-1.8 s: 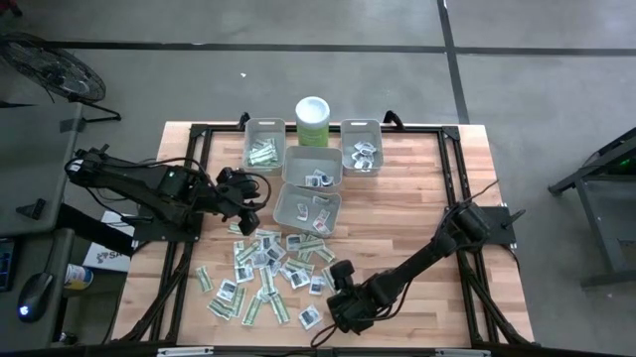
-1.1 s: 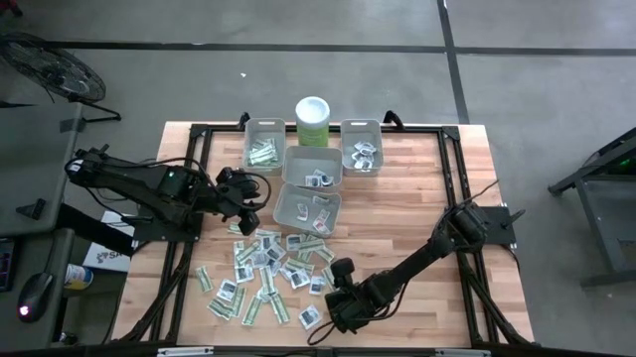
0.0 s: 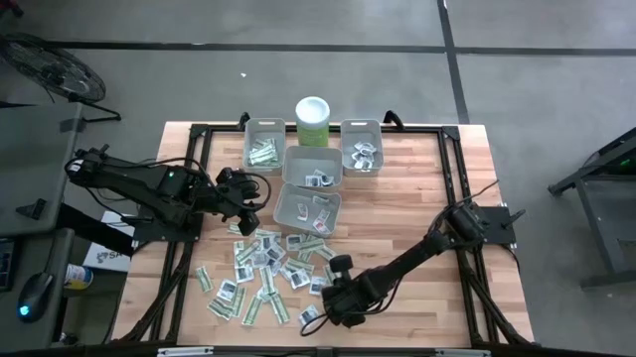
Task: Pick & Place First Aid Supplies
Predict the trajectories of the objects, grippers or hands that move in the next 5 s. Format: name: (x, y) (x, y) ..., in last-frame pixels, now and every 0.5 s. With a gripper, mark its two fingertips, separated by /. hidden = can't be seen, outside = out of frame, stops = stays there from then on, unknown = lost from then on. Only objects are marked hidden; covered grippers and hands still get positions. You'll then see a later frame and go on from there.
green-and-white wrapped bandage: (331, 280) (325, 267) (318, 255) (312, 226) (308, 200) (303, 190) (299, 190) (299, 192) (292, 181) (283, 168) (273, 156)
robot's left gripper: (260, 195)/(265, 204) (260, 195)/(265, 204) (270, 198)/(273, 208) (281, 201)/(284, 210) (291, 188)/(293, 194) (293, 179)/(296, 183) (296, 182)/(299, 186) (297, 187)/(297, 188) (290, 185)/(290, 185) (270, 157)/(270, 157) (268, 144)/(268, 144)
robot's right gripper: (335, 284)/(335, 284) (333, 292)/(333, 292) (319, 272)/(319, 272) (318, 239)/(318, 239) (318, 213)/(318, 213) (313, 203)/(313, 203) (302, 200)/(302, 200) (303, 199)/(303, 199) (303, 206)/(304, 195) (300, 214)/(308, 201) (329, 199)/(340, 190)

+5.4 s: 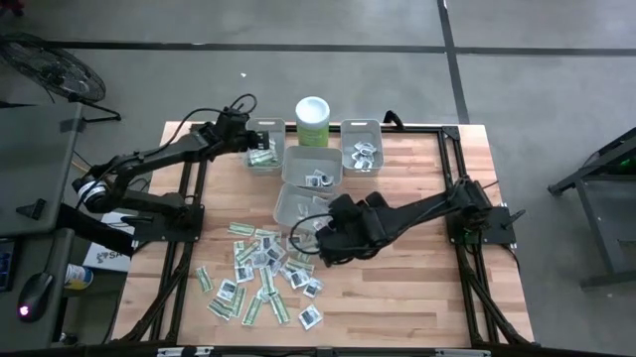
green-and-white wrapped bandage: (324, 252) (324, 252) (324, 252) (324, 252) (324, 252) (324, 252) (324, 252) (324, 252) (324, 252) (326, 255) (345, 252)
green-and-white wrapped bandage: (311, 245) (311, 245) (311, 245) (311, 245) (311, 245) (311, 245) (311, 245) (311, 245) (311, 245) (317, 255) (326, 258)
robot's left gripper: (260, 137)/(260, 137) (259, 141)/(260, 141) (257, 141)/(264, 140) (251, 141)/(258, 142) (256, 155)/(262, 158) (261, 174)/(266, 180) (263, 191)/(266, 199) (263, 197)/(266, 205) stops
robot's right gripper: (340, 213)/(351, 205) (362, 216)/(373, 210) (374, 230)/(384, 224) (355, 250)/(362, 246) (343, 260)/(350, 258) (329, 258)/(337, 257) (329, 254)/(338, 253) (324, 255)/(333, 254) (331, 255)/(334, 254) (336, 259)/(336, 259) (356, 253)/(356, 253)

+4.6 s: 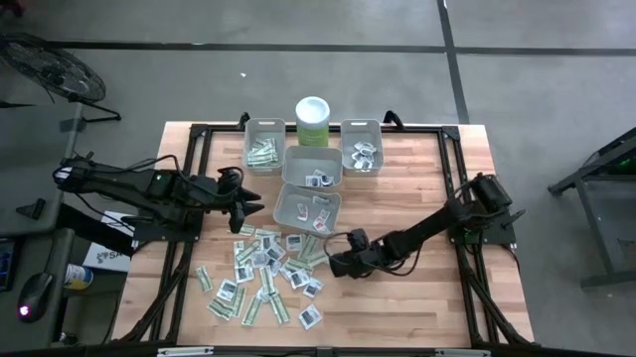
green-and-white wrapped bandage: (327, 256) (349, 251) (357, 235) (344, 211) (329, 200) (315, 200) (308, 196) (305, 191) (301, 184) (285, 163) (269, 154)
robot's left gripper: (261, 198)/(264, 206) (265, 197)/(267, 206) (275, 196)/(277, 204) (291, 200)/(294, 209) (302, 200)/(303, 210) (301, 195)/(303, 205) (301, 196)/(302, 203) (302, 199)/(302, 199) (295, 184)/(295, 184) (282, 165)/(282, 165) (262, 149)/(262, 149)
robot's right gripper: (340, 261)/(340, 261) (359, 252)/(359, 252) (369, 237)/(369, 237) (358, 210)/(358, 210) (345, 200)/(345, 200) (328, 203)/(328, 203) (320, 204)/(320, 204) (320, 205)/(320, 204) (332, 192)/(337, 180) (343, 179)/(350, 167) (346, 172)/(355, 162)

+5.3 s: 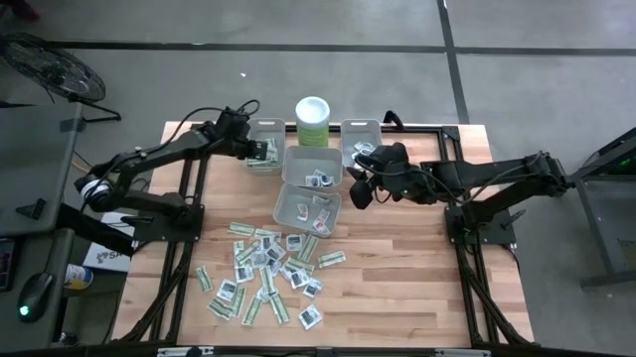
robot's left gripper: (261, 151)/(261, 151) (260, 153)/(262, 153) (253, 142)/(261, 143) (260, 152)/(268, 154) (282, 188)/(287, 195) (300, 228)/(301, 229) (324, 252)/(324, 252) (324, 257)/(324, 257) stops
robot's right gripper: (348, 168)/(357, 159) (350, 170)/(360, 161) (355, 180)/(364, 171) (359, 213)/(367, 206) (361, 230)/(368, 223) stops

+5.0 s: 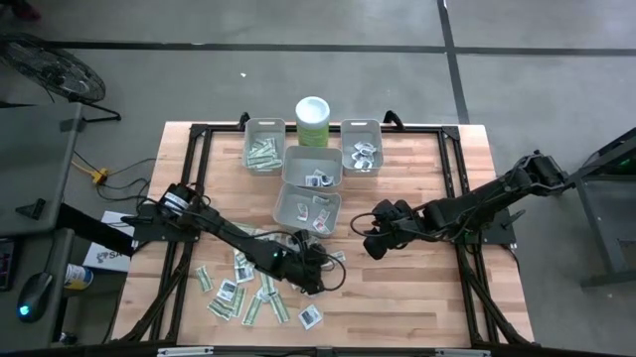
green-and-white wrapped bandage: (331, 259) (331, 259) (331, 259) (331, 259) (331, 259) (331, 259) (329, 260) (334, 254) (335, 237) (337, 219) (336, 222)
robot's left gripper: (325, 257)/(325, 257) (322, 261)/(322, 261) (320, 260)/(320, 260) (320, 261)/(320, 261) (319, 261)/(319, 261) (320, 261)/(320, 261) (315, 257)/(316, 261) (297, 225)/(299, 230) (308, 222)/(309, 227) (321, 219)/(323, 227) (319, 209)/(325, 227)
robot's right gripper: (365, 233)/(372, 225) (365, 233)/(372, 225) (356, 255)/(363, 247) (341, 260)/(348, 254) (335, 260)/(341, 254) (338, 256)/(338, 256) (342, 258)/(342, 258) (343, 253)/(343, 253) (349, 221)/(349, 221) stops

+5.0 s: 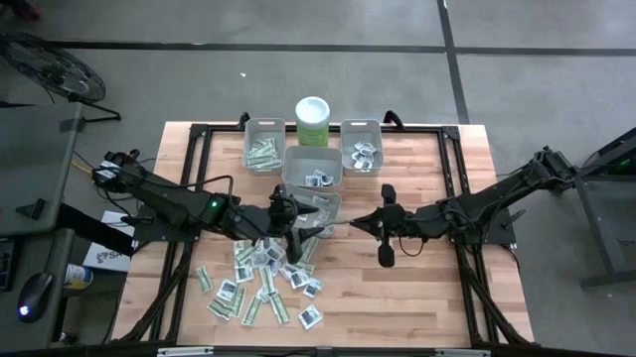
green-and-white wrapped bandage: (336, 222) (335, 221) (335, 221) (326, 213) (304, 194) (284, 175) (264, 156) stops
robot's left gripper: (319, 210)/(325, 227) (321, 210)/(326, 227) (323, 218)/(324, 222) (324, 222)/(324, 222) (309, 195)/(309, 195) (275, 167)/(275, 167) (261, 137)/(261, 137) (263, 138)/(263, 138) (262, 141)/(263, 141) (251, 138)/(259, 139) (257, 134)/(262, 137)
robot's right gripper: (350, 224)/(350, 224) (349, 223)/(349, 223) (349, 222)/(349, 222) (349, 221)/(349, 220) (365, 202)/(369, 190) (372, 192)/(377, 180) (377, 180)/(384, 170) (379, 175)/(388, 166) (380, 174)/(388, 165) (378, 179)/(386, 170) (375, 188)/(381, 178)

